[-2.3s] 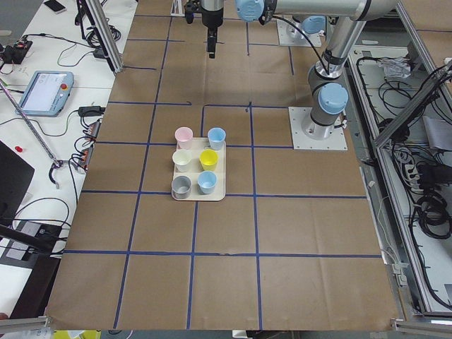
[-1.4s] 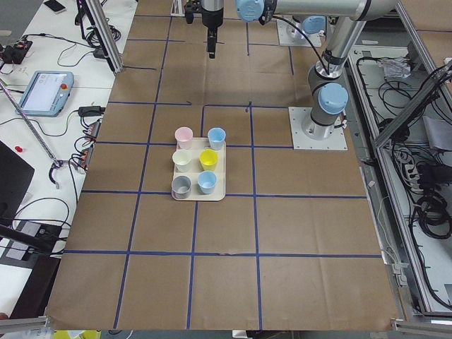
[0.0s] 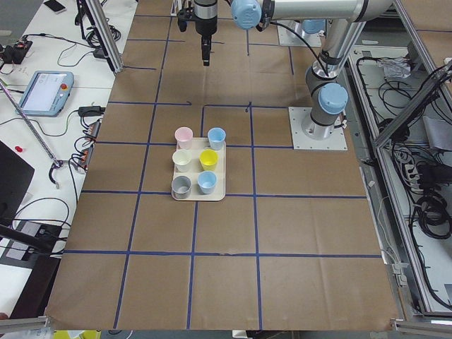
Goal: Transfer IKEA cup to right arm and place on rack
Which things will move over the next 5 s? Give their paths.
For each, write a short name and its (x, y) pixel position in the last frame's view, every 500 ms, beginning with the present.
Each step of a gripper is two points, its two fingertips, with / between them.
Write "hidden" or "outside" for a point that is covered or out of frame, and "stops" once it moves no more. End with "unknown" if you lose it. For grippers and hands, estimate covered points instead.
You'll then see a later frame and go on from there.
robot's left gripper: (207, 65)/(208, 50) (195, 81)/(196, 65) (175, 97)/(178, 80) (181, 110)/(183, 94) (183, 120)/(185, 104) (182, 130)/(184, 114) (182, 136)/(184, 120) (183, 137)/(185, 122) (183, 134)/(184, 127) (182, 131)/(182, 130) (180, 131)/(180, 130)

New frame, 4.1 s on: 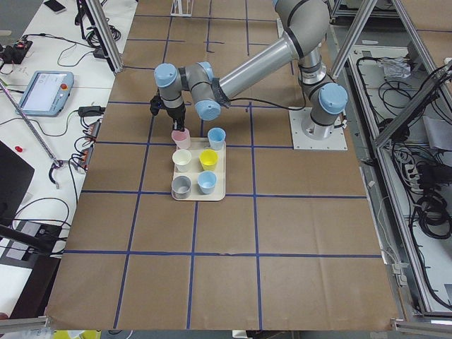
pink cup: (182, 138) (180, 137) (178, 135) (176, 131) (173, 118) (172, 100) (172, 81) (178, 64) (185, 47) (189, 38) (193, 32)
robot's left gripper: (183, 132)/(183, 130) (181, 131)/(181, 130) (180, 130)/(180, 130) (178, 124)/(178, 124) (176, 113)/(176, 112) (174, 91)/(174, 91) (175, 68)/(175, 68) (184, 47)/(184, 46) (190, 36)/(190, 36) (193, 27)/(194, 26) (199, 22)/(200, 21)
robot's right gripper: (225, 0)/outside outside outside outside (215, 1)/outside (211, 8)/(215, 4) (209, 11)/(215, 15) (208, 2)/(215, 13) outside/(212, 7) outside/(210, 1) outside

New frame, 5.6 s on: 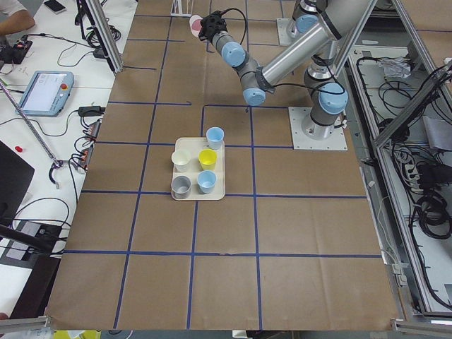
pink cup: (198, 26) (203, 26) (205, 24) stops
robot's left gripper: (205, 23)/(205, 22) (212, 23)/(212, 23) (214, 21)/(214, 21) stops
robot's right gripper: outside outside outside/(201, 12) (195, 3)/(203, 20) (197, 13)/(205, 29) (197, 8)/(206, 25) (198, 5)/(206, 23) (197, 11)/(206, 28) stops

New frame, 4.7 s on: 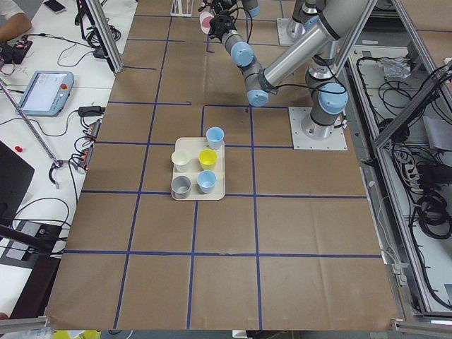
pink cup: (207, 23) (207, 23) (207, 23) (207, 22) (208, 21) (206, 18) (204, 13) (202, 8) hidden hidden hidden
robot's left gripper: (215, 19)/(215, 19) (215, 19)/(215, 19) (215, 19)/(216, 19) (214, 19)/(216, 18) (210, 21)/(220, 13) (203, 27)/(218, 12) (191, 36)/(202, 19) (186, 61)/(190, 42) (194, 79)/(193, 61) (200, 74)/(197, 58) (205, 65)/(203, 51)
robot's right gripper: (199, 12)/(208, 29) (199, 13)/(208, 30) (199, 16)/(207, 30) (200, 17)/(206, 29) (200, 17)/(207, 29) (198, 14)/(204, 26) (191, 3)/(195, 14) (193, 6)/(197, 11) outside outside outside

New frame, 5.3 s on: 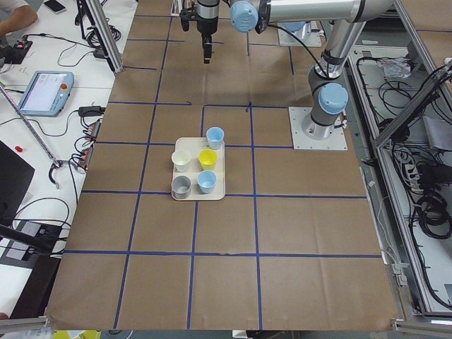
robot's left gripper: (207, 64)/(206, 49) (208, 63)/(207, 49) (210, 65)/(210, 50) (210, 65)/(210, 50) (211, 65)/(212, 51) (212, 65)/(213, 50) (212, 65)/(214, 50) (212, 67)/(214, 53) (210, 82)/(211, 67) (212, 97)/(212, 81) (216, 114)/(215, 98)

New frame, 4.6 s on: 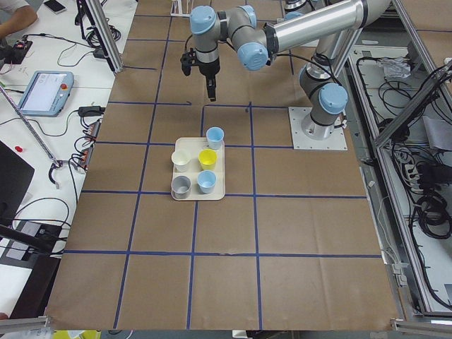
light blue cup: (215, 138) (215, 138) (215, 138) (215, 138) (215, 138) (215, 138) (215, 138) (211, 135) (203, 128) (195, 121) (187, 107)
robot's left gripper: (213, 100)/(213, 84) (216, 116)/(215, 100) (214, 126)/(213, 110) (213, 131)/(212, 115) (214, 135)/(213, 119) (215, 138)/(214, 123) (215, 138)/(214, 125) (214, 133)/(214, 133) (208, 130)/(208, 130) (198, 116)/(198, 115) (187, 97)/(187, 96)
robot's right gripper: outside outside outside outside/(167, 12) stops

